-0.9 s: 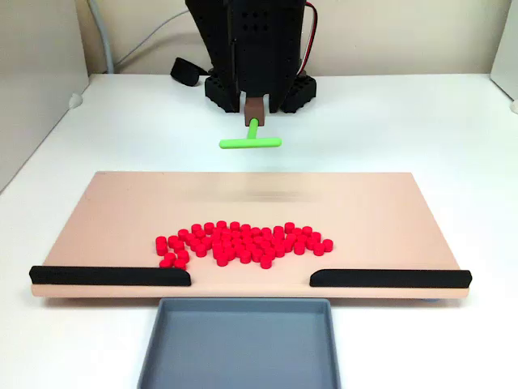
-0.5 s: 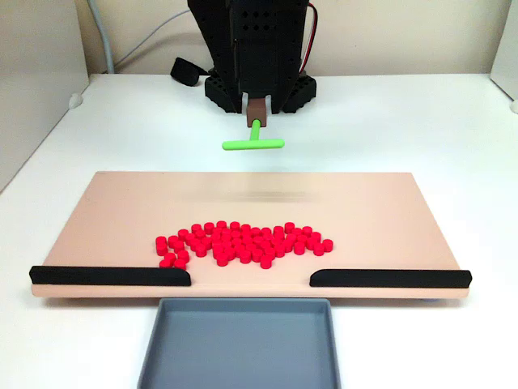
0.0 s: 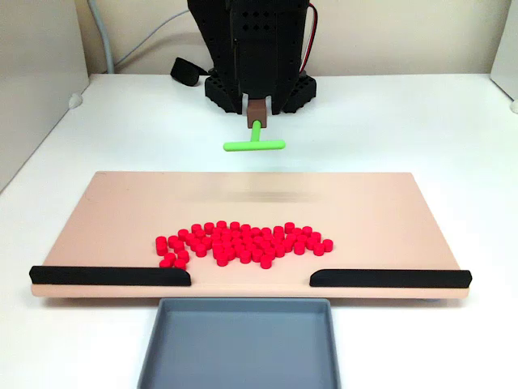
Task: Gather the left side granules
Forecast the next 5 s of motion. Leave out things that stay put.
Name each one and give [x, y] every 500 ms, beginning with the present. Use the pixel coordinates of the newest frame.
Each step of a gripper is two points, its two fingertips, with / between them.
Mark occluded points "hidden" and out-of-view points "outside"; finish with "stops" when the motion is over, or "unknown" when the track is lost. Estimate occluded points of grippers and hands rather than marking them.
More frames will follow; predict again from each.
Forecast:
green T-shaped pusher with brown handle: [256, 129] [255, 129] [254, 131] [277, 134] [327, 136] [360, 149] [393, 169] [409, 199] [399, 224] [382, 233] [374, 234]
gripper: [245, 111]/[259, 112] [245, 111]/[259, 112] [245, 111]/[259, 112] [257, 115]/[270, 116] [341, 112]/[353, 116] [385, 121]/[392, 127] [420, 159]/[424, 166] [440, 187]/[445, 195] [431, 209]/[437, 218] [412, 219]/[417, 229] [399, 225]/[403, 235]

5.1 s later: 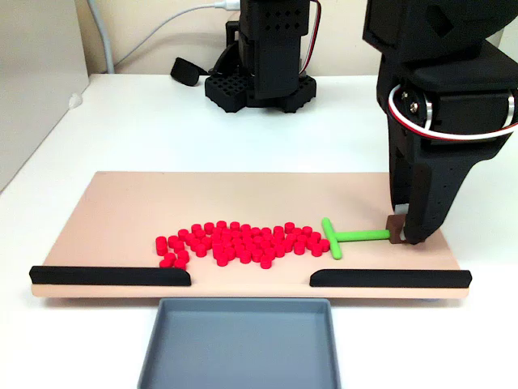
green T-shaped pusher with brown handle: [373, 234] [361, 237] [343, 240] [335, 241] [324, 219] [305, 164] [286, 108] [266, 84] [257, 99] [249, 114] [236, 124]
pile of red granules: [240, 244] [238, 244] [233, 245] [229, 245] stops
gripper: [397, 226]/[401, 236] [382, 229]/[386, 240] [364, 232]/[367, 243] [354, 233]/[357, 244] [360, 232]/[364, 243] [436, 175]/[445, 183] [333, 58]/[347, 60] [254, 66]/[269, 67] [244, 79]/[258, 79] [238, 94]/[252, 95] [223, 105]/[238, 105]

